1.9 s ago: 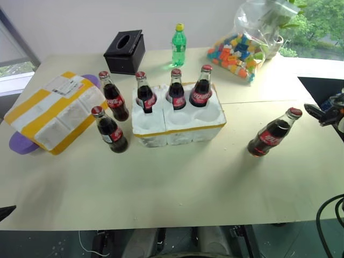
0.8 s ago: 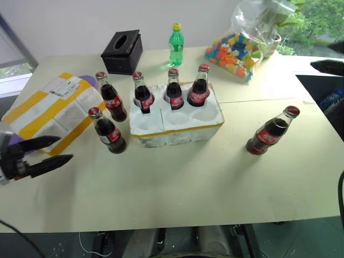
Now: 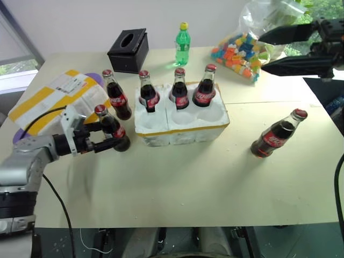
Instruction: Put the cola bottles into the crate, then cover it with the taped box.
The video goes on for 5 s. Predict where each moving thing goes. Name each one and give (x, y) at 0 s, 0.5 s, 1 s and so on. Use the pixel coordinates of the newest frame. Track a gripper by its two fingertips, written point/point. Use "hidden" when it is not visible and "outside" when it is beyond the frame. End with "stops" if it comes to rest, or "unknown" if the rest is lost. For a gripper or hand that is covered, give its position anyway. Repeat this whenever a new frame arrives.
glass cola bottle: (114, 131) (116, 128) (140, 117) (165, 105) (184, 98) (183, 108) (188, 108) stops
glass cola bottle: (118, 96) (118, 96) (118, 96) (118, 96) (118, 96) (118, 96) (126, 94) (125, 94) (123, 94) (121, 95) (137, 101)
glass cola bottle: (278, 135) (278, 135) (278, 135) (278, 135) (278, 135) (278, 135) (285, 137) (283, 136) stops
white foam box with yellow tape: (61, 109) (61, 109) (61, 109) (61, 109) (61, 109) (61, 109) (69, 104) (67, 105) (64, 106) stops
left gripper: (125, 139)/(115, 123) (132, 136)/(121, 123) (156, 127)/(146, 113) (180, 118)/(171, 104) (198, 114)/(190, 100) (183, 109)/(171, 88) (119, 108)/(100, 98) (126, 103)/(109, 94) (132, 98)/(118, 90) (137, 98)/(125, 89) (153, 105)/(143, 92)
right gripper: (261, 67)/(258, 40) (255, 73)/(255, 45) (256, 76)/(258, 50) (256, 78)/(261, 54) (257, 81)/(263, 58) (249, 84)/(255, 62) (248, 84)/(254, 63) (248, 84)/(253, 62) (247, 84)/(252, 61) (247, 83)/(253, 61) (249, 84)/(256, 62)

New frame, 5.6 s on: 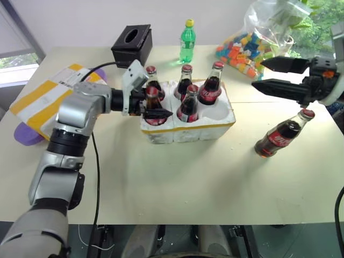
glass cola bottle: (281, 135) (281, 135) (281, 135) (284, 129) (289, 118) (293, 108) (235, 81) (216, 102) (214, 105) (217, 106) (219, 106)
left gripper: (173, 113)/(164, 95) (162, 125)/(158, 103) (148, 135)/(149, 110) (148, 139)/(150, 113) (150, 140)/(151, 112) (152, 140)/(152, 112) (152, 135)/(150, 108) (153, 131)/(149, 103) (126, 124)/(114, 97) (80, 139)/(68, 116) (46, 149)/(33, 132)
right gripper: (251, 84)/(260, 63) (270, 112)/(285, 97) (296, 146)/(316, 138) (283, 143)/(305, 136) (277, 125)/(297, 117) (270, 107)/(288, 99) (210, 90)/(230, 80) (198, 113)/(213, 97) (251, 108)/(256, 82) (254, 93)/(258, 69) (257, 79)/(261, 58)

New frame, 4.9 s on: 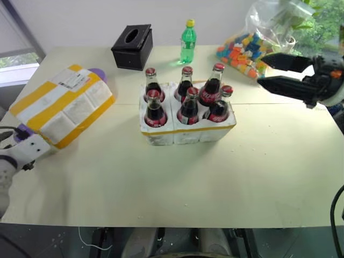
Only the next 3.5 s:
white foam box with yellow tape: (62, 106) (64, 104) (63, 78) (114, 63) (170, 53) (184, 74) (190, 90) (192, 90)
left gripper: (44, 151)/(31, 132) (48, 141)/(39, 128) (38, 112)/(31, 100) (73, 88)/(69, 76) (116, 74)/(114, 62) (120, 91)/(121, 69) (120, 111)/(121, 82) (106, 118)/(101, 87)
right gripper: (256, 81)/(260, 59) (259, 91)/(263, 67) (258, 106)/(264, 81) (259, 109)/(266, 87) (261, 108)/(270, 89) (261, 105)/(270, 87) (261, 105)/(270, 87) (260, 111)/(269, 94)

